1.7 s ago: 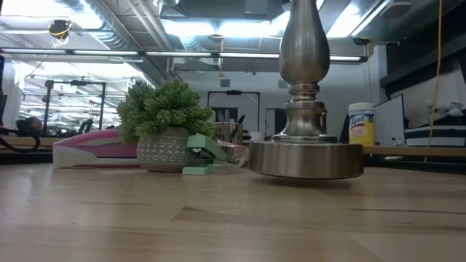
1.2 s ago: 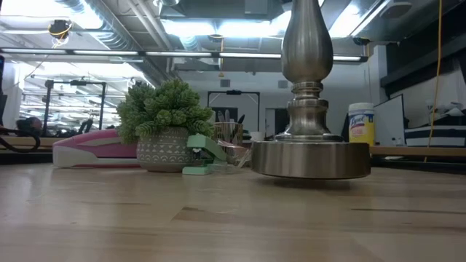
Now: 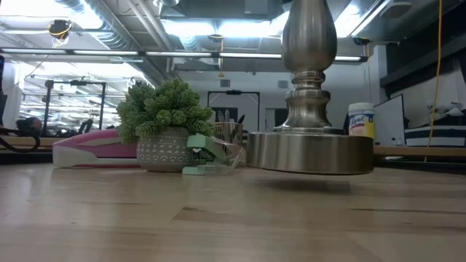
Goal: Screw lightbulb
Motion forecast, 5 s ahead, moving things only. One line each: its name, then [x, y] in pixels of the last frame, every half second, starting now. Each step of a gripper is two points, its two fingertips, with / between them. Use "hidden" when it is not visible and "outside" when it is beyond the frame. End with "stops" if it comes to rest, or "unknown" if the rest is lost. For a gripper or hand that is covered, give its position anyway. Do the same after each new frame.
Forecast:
brushed metal lamp: [309, 100] [307, 100] [302, 97] [292, 94] [288, 94] [272, 100] [239, 103] [202, 104] [165, 102] [174, 101] [208, 103]
clear power cord with tag: [226, 160] [226, 160] [225, 160] [224, 161] [224, 161] hidden hidden hidden [244, 155] [244, 155] hidden

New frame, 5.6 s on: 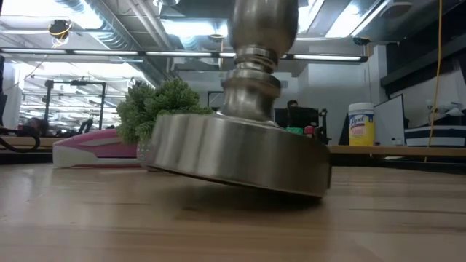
brushed metal lamp: [248, 106] [120, 84] [159, 88] [319, 112] [342, 113] [318, 106] [286, 96] [252, 93] [217, 94] [183, 95] [251, 91]
clear power cord with tag: hidden [244, 158] [236, 158] [214, 159] [222, 160] [220, 162] [223, 163] [227, 163] [228, 161] [229, 159] [198, 166]

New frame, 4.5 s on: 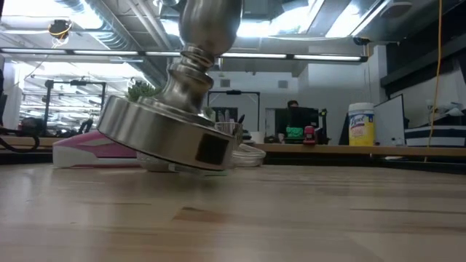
brushed metal lamp: [183, 95] [251, 91] [275, 102] [284, 112] [284, 113] [278, 113] [268, 112] [258, 112] [261, 111] [264, 110] [267, 109]
clear power cord with tag: [229, 159] [198, 166] [198, 163] [202, 159] [202, 159] [201, 159] [199, 159] stops

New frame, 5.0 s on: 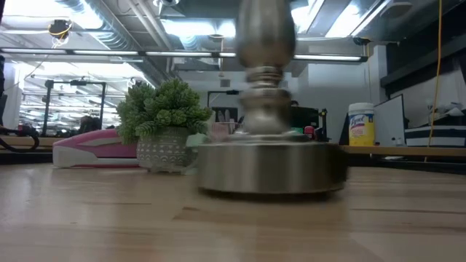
brushed metal lamp: [267, 109] [268, 105] [284, 102] [266, 102] [253, 98] [263, 103] [274, 107] [285, 111] [268, 94] [179, 114] [156, 115]
white lightbulb: hidden hidden [315, 87] [309, 111] hidden hidden hidden hidden [309, 156] [325, 156] [366, 158]
clear power cord with tag: [197, 158] [197, 158] [198, 158] [195, 159] [189, 160] [192, 160] [194, 159] [197, 159] [197, 160] [249, 157] [262, 158]
right gripper: outside [307, 22]/[313, 17] [315, 106]/[320, 98] [310, 139]/[312, 131] [304, 160]/[300, 151] [302, 152]/[297, 143] [301, 143]/[294, 135] [300, 135]/[291, 127] [299, 104]/[298, 90] [321, 46]/[325, 25] [337, 27]/[348, 3]

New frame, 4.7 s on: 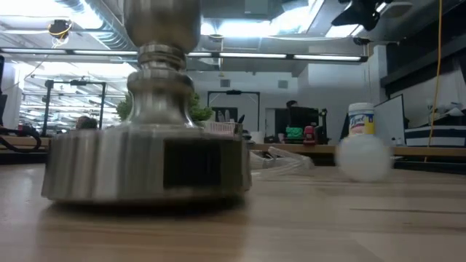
brushed metal lamp: [156, 113] [156, 117] [155, 121] stops
white lightbulb: [363, 158] [368, 158] [373, 158] [368, 159] [331, 158] [304, 157] [295, 156] stops
left gripper: outside outside outside [106, 32]/[58, 24] [105, 61]/[58, 55] [101, 75]/[54, 70] [96, 51]/[52, 39] [96, 37]/[53, 19] stops
right gripper: [331, 24]/[339, 1] [341, 30]/[356, 5] [351, 36]/[373, 9] [362, 54]/[383, 24] [359, 88]/[373, 65] [358, 98]/[369, 78] [359, 78]/[373, 56] [360, 72]/[374, 49] stops

